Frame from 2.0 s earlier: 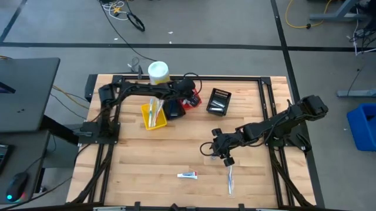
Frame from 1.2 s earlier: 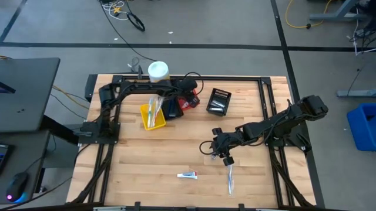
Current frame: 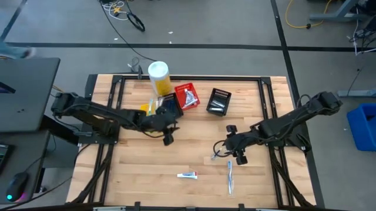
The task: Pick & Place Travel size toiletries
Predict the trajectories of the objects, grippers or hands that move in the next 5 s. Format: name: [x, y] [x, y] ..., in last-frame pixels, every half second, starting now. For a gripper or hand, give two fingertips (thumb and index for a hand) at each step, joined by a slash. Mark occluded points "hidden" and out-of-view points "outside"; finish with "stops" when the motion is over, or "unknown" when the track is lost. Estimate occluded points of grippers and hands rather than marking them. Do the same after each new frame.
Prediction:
silver nail clipper: [216, 155] hidden hidden hidden hidden hidden hidden hidden [216, 101] stops
robot's left gripper: [178, 122]/[179, 127] [178, 132]/[179, 137] [178, 134]/[178, 139] [177, 133]/[178, 138] [178, 132]/[179, 137] [178, 131]/[179, 136] [178, 131]/[179, 136] [178, 131]/[179, 136] [182, 146]/[182, 150] [189, 165]/[188, 170] [182, 171]/[181, 176]
robot's right gripper: [225, 153]/[223, 146] [218, 158]/[216, 150] [217, 158]/[215, 151] [216, 155]/[215, 152] [217, 117]/[217, 115] [219, 104]/[219, 102] [217, 105]/[218, 101] [218, 107]/[219, 101] [214, 118]/[215, 111] [213, 135]/[213, 128] [214, 146]/[213, 139]

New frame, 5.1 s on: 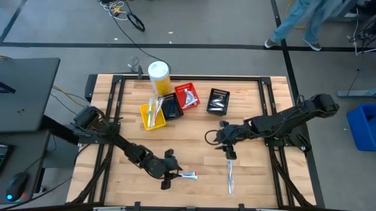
wrapped blue toothbrush: [230, 178] [230, 178] [230, 178] [228, 178] [221, 168] [205, 147] [199, 135] [196, 127] [194, 122] stops
robot's left gripper: [182, 171]/[182, 176] [187, 156]/[187, 162] [171, 140]/[172, 146] [155, 126]/[157, 131] [152, 127]/[154, 132] [159, 133]/[161, 138] [179, 131]/[181, 136] [192, 122]/[194, 127] [193, 124]/[195, 128] [193, 124]/[193, 125] [191, 123]/[191, 124]
robot's right gripper: [215, 148]/[214, 141] [233, 172]/[228, 166] [233, 176]/[228, 171] [229, 174]/[225, 171] [224, 167]/[223, 167] [208, 144]/[208, 144] [201, 134]/[201, 134] [199, 125]/[199, 125] [197, 119]/[197, 119] [197, 120]/[197, 119] [198, 121]/[198, 116]

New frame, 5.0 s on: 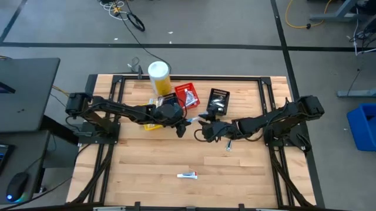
wrapped blue toothbrush: [193, 120] [175, 105] [152, 104] [155, 111] stops
robot's left gripper: [190, 123]/[191, 124] [166, 110]/[167, 111] [150, 107]/[151, 108] [151, 115]/[153, 116] [154, 115]/[155, 116] [152, 114]/[157, 117] [171, 125]/[174, 129] [182, 146]/[183, 152] [187, 166]/[187, 173] [180, 172]/[180, 178] [179, 174]/[179, 176]
robot's right gripper: [199, 120]/[199, 115] [205, 129]/[205, 120] [205, 132]/[205, 124] [205, 134]/[205, 125] [205, 134]/[205, 126] [205, 139]/[204, 129] [206, 141]/[206, 132] [210, 147]/[209, 138] [210, 152]/[209, 143] stops

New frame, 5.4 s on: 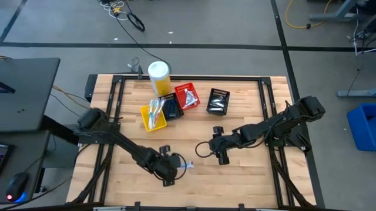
small toothpaste tube: [184, 165] [182, 131] [184, 107] [186, 100] stops
robot's left gripper: [176, 166]/[176, 168] [173, 133]/[174, 135] [176, 110]/[177, 112] [183, 97]/[184, 99] [183, 97]/[185, 99] [182, 97]/[185, 101] [178, 94]/[182, 98] [168, 105]/[171, 109] [167, 110]/[170, 114] stops
robot's right gripper: [211, 153]/[209, 144] [210, 153]/[208, 144] [208, 148]/[208, 140] [207, 141]/[208, 132] [210, 142]/[210, 132] [221, 141]/[221, 133] [236, 147]/[233, 138] [232, 149]/[228, 142] [232, 147]/[229, 142] [231, 147]/[230, 145] [218, 141]/[217, 139]

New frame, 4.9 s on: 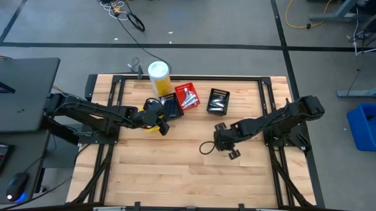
robot's left gripper: [168, 112]/[172, 117] [168, 112]/[171, 116] [168, 112]/[171, 116] [168, 112]/[171, 116] [169, 115]/[172, 120] [161, 105]/[163, 111] [146, 102]/[147, 108] [140, 105]/[141, 111] [144, 110]/[145, 115] stops
robot's right gripper: [221, 146]/[220, 144] [211, 114]/[210, 112] [214, 103]/[214, 101] [215, 107]/[216, 103] [215, 103]/[217, 98] [219, 102]/[220, 97] [238, 107]/[238, 101] [240, 113]/[240, 107] [241, 116]/[241, 110] [237, 118]/[237, 112] [236, 114]/[237, 109]

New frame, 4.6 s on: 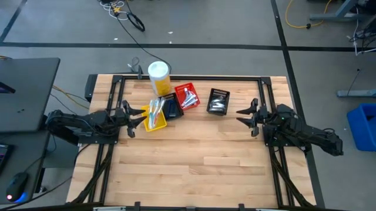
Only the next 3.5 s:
human hand: outside outside outside outside outside [18, 206]/[2, 197] [24, 186]/[10, 178] [24, 187]/[11, 179]

